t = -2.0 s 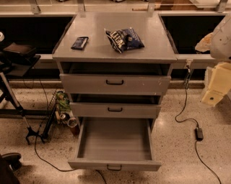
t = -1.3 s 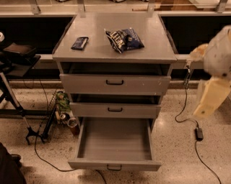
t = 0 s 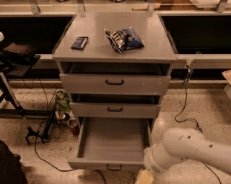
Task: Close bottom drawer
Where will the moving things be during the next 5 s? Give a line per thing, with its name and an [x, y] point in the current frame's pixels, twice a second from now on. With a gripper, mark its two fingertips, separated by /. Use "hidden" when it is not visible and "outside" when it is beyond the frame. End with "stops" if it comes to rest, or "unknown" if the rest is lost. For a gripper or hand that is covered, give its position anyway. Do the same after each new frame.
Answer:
robot gripper with yellow fingers: [139, 183]/[136, 183] outside outside [129, 173]/[128, 171] [130, 172]/[129, 170] [131, 171]/[130, 169] [132, 170]/[131, 168] [133, 171]/[132, 169] [133, 171]/[133, 169] [133, 171]/[133, 169] [132, 169]/[131, 167]

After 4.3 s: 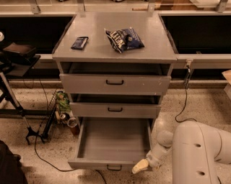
grey drawer with black handle: [115, 144] [115, 144] [115, 143] [115, 142] [115, 141] [115, 140] [115, 138] [115, 137] [115, 136] stops
robot gripper with yellow fingers: [134, 172]/[133, 170] [132, 170]/[132, 168] [131, 168]/[130, 166] [129, 167]/[128, 165] [128, 166]/[127, 164] [126, 165]/[126, 163] [122, 162]/[122, 160] [119, 160]/[118, 158] [118, 158]/[117, 157] [114, 155]/[113, 153] [105, 146]/[104, 144]

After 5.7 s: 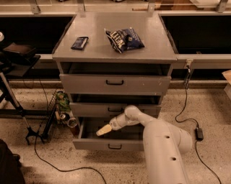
robot gripper with yellow fingers: [98, 134]/[97, 133] [104, 135]/[104, 133] [111, 135]/[111, 133] [118, 136]/[117, 134] [125, 140]/[124, 138] [130, 146]/[130, 144] [130, 150]/[130, 148] [125, 149]/[124, 146] [123, 148]/[122, 146] [121, 146]/[121, 145] [119, 145]/[119, 143]

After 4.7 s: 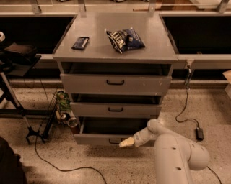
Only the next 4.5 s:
grey drawer with black handle: [115, 131] [115, 130] [115, 129] [115, 128] [115, 128] [115, 126] stops
robot gripper with yellow fingers: [120, 146]/[120, 144] [118, 144]/[118, 142] [116, 142]/[116, 140] [115, 139]/[115, 137] [113, 137]/[113, 135] [111, 133]/[111, 132] [109, 131]/[109, 130] [108, 130]/[108, 129] [108, 130]/[108, 129] [117, 136]/[117, 134]

